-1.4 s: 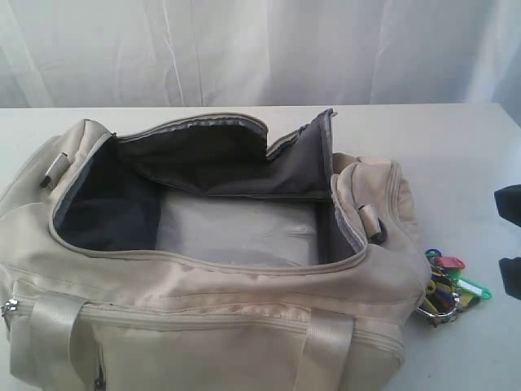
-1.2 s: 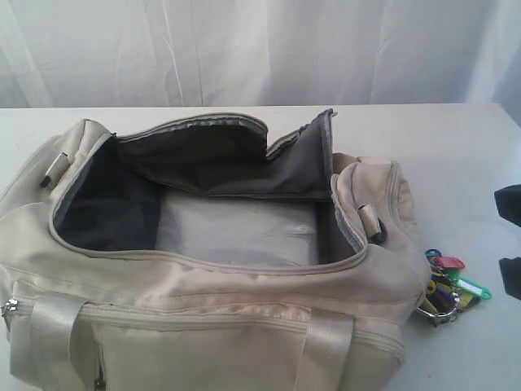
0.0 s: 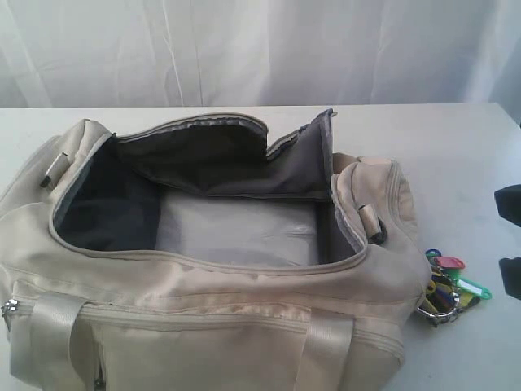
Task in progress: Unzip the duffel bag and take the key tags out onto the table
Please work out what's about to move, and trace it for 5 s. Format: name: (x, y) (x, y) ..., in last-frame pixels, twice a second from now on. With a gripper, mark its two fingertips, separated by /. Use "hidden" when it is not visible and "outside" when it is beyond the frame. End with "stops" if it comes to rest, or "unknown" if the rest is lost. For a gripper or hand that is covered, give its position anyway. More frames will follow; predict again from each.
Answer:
robot's right gripper: (502, 205)/(502, 205) (502, 205)/(502, 205) (502, 205)/(502, 205) (502, 205)/(502, 205) (502, 205)/(502, 205) outside outside outside outside outside outside

